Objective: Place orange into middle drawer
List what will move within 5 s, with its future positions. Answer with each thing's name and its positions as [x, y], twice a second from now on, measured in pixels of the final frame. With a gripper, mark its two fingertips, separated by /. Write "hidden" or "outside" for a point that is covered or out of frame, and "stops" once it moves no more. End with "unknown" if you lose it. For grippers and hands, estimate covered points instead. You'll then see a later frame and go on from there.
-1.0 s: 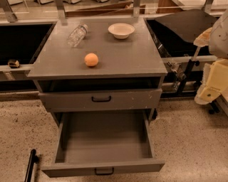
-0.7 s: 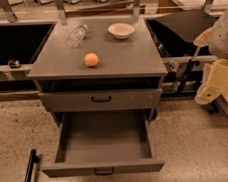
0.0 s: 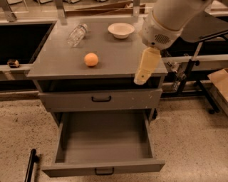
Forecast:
orange: [92, 60] [92, 60] [92, 60] [92, 60] [92, 60] [91, 62] [90, 67] [89, 73] [91, 98] [94, 105] [100, 111]
robot gripper with yellow fingers: [139, 82]/[139, 75] [101, 79]/[102, 72] [82, 78]/[84, 71] [85, 75]/[87, 66] [88, 71]/[89, 62] [90, 71]/[91, 61] [90, 76]/[90, 65] [90, 81]/[90, 70] [93, 106]/[91, 93] [95, 113]/[94, 100] [100, 118]/[101, 104]

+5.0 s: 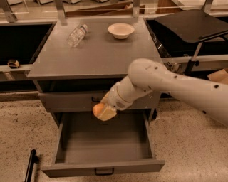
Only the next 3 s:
orange: [100, 111] [100, 107] [102, 109] [106, 118] [109, 126] [112, 133] [114, 140]
robot gripper with yellow fingers: [100, 118]/[101, 104] [100, 115]/[101, 101] [102, 116]/[103, 103] [107, 125]/[108, 113] [110, 133]/[111, 120] [113, 140]/[114, 127] [115, 146]/[116, 134]

